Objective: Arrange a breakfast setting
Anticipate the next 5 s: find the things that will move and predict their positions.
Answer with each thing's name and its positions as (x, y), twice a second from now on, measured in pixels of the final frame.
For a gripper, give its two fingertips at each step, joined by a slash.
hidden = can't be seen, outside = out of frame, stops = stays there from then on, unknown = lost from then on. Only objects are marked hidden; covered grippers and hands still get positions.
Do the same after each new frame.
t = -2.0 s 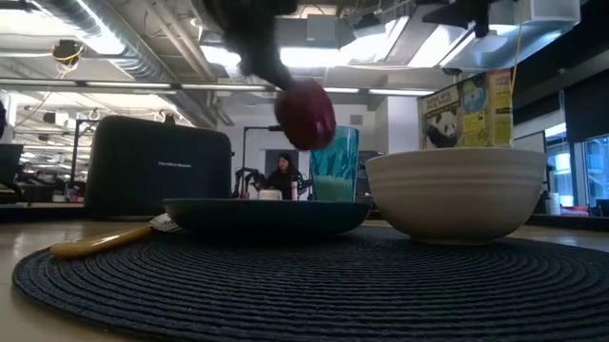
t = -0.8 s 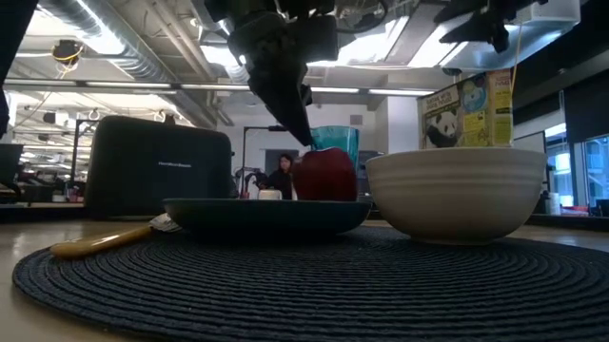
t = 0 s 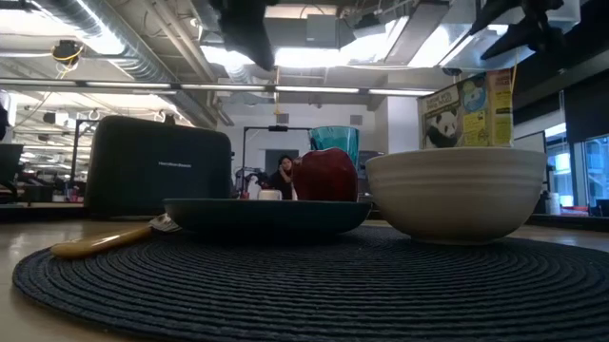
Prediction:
turquoise faceted tumbler: (334, 170) (334, 170) (334, 170) (334, 170) (334, 170) (334, 170) (335, 170) (336, 169) (338, 162) (343, 154) (347, 149)
robot's left gripper: (270, 69)/(273, 65) (228, 111)/(230, 107) (249, 104)/(250, 99) (313, 53)/(314, 48) (337, 81)/(340, 77) (335, 103)/(338, 100) (340, 115)/(341, 113) (343, 139)/(343, 139) (339, 129)/(339, 129) (356, 107)/(355, 107) (346, 104)/(346, 104)
robot's right gripper: (468, 38)/(481, 59) (503, 55)/(522, 77) outside (490, 72)/(512, 93) (418, 18)/(432, 40) (413, 2)/(426, 22) stops

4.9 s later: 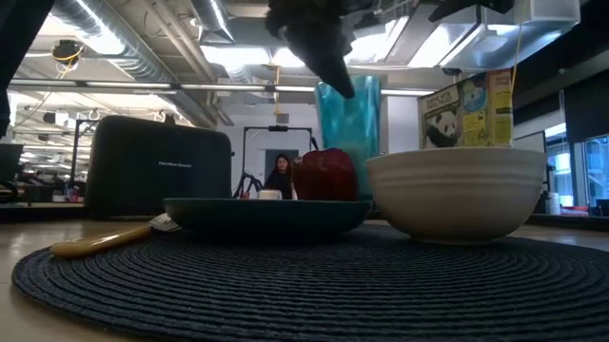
red apple: (324, 178) (309, 175) (301, 174) stops
turquoise faceted tumbler: (347, 146) (346, 157) (340, 160) stops
dark green plate: (266, 218) (241, 220) (225, 220) stops
yellow-handled fork: (117, 237) (89, 239) (69, 239) stops
robot's left gripper: (349, 98)/(349, 98) (338, 108)/(338, 108) (337, 117)/(336, 117) (335, 117)/(332, 116) (341, 91)/(336, 88) outside outside outside outside (168, 30)/(167, 29) (153, 37)/(153, 37)
robot's right gripper: (415, 5)/(429, 25) (415, 4)/(429, 25) (415, 4)/(429, 24) (416, 4)/(429, 25) (415, 5)/(428, 25) outside outside outside outside outside (479, 11)/(479, 11)

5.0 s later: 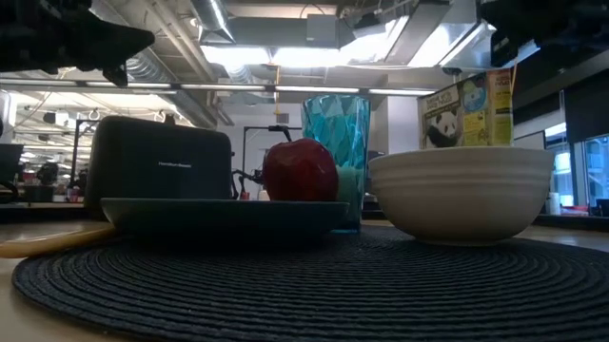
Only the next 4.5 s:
robot's left gripper: (154, 39)/(154, 38) (148, 74)/(148, 74) (150, 72)/(150, 72) stops
robot's right gripper: (478, 10)/(478, 10) (500, 18)/(500, 18) (510, 34)/(510, 34) (511, 53)/(511, 53) (505, 66)/(505, 66) stops

